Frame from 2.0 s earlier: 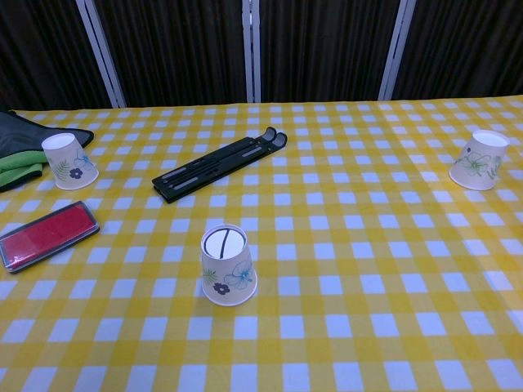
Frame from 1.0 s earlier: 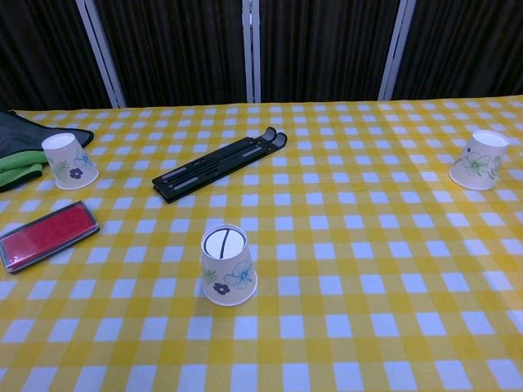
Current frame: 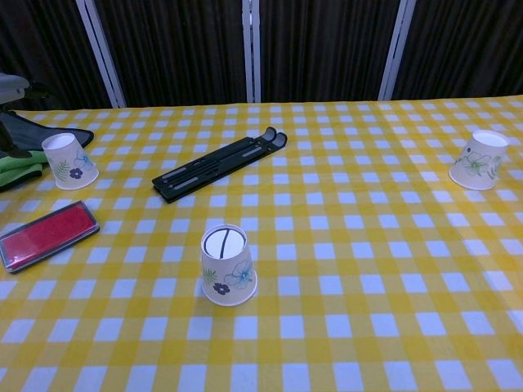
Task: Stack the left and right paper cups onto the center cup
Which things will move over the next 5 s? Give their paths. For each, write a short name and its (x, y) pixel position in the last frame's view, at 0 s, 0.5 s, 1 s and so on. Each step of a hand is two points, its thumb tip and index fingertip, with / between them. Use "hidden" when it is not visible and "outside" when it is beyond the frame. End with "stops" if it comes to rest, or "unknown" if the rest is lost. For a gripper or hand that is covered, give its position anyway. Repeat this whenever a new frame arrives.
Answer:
paper cup with flower print: (70, 162) (70, 162) (76, 156) (113, 126) (174, 145) (220, 194) (226, 209) (223, 229) (226, 251) (227, 256) (227, 256)
left robot hand: (30, 155)/(51, 97) (44, 162)/(65, 121) (58, 157)/(78, 127) (94, 126)/(113, 93) (148, 144)/(181, 110) (191, 193)/(235, 160) (198, 207)/(243, 175) (192, 223)/(242, 187) (168, 225)/(229, 155) (67, 205)/(115, 100) outside

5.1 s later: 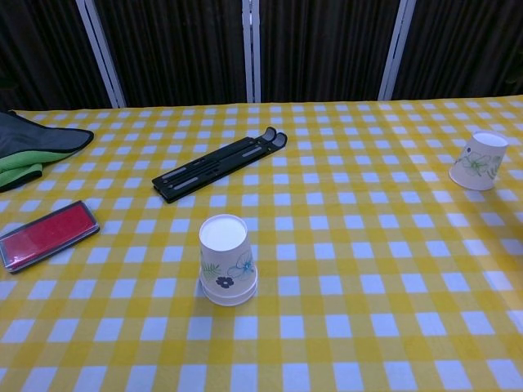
paper cup with flower print: (479, 160) (479, 160) (482, 161) (479, 160) (479, 160) (474, 159) (438, 156) (369, 153) (304, 159) (282, 169) (263, 185)
right robot hand: outside (485, 138)/(468, 105) (497, 147)/(482, 120) (494, 139)/(478, 112) (497, 148)/(482, 121) (493, 156)/(479, 130) (457, 152)/(441, 124) (391, 148)/(371, 117) (325, 154)/(303, 120) (305, 164)/(281, 128) (286, 181)/(261, 140)

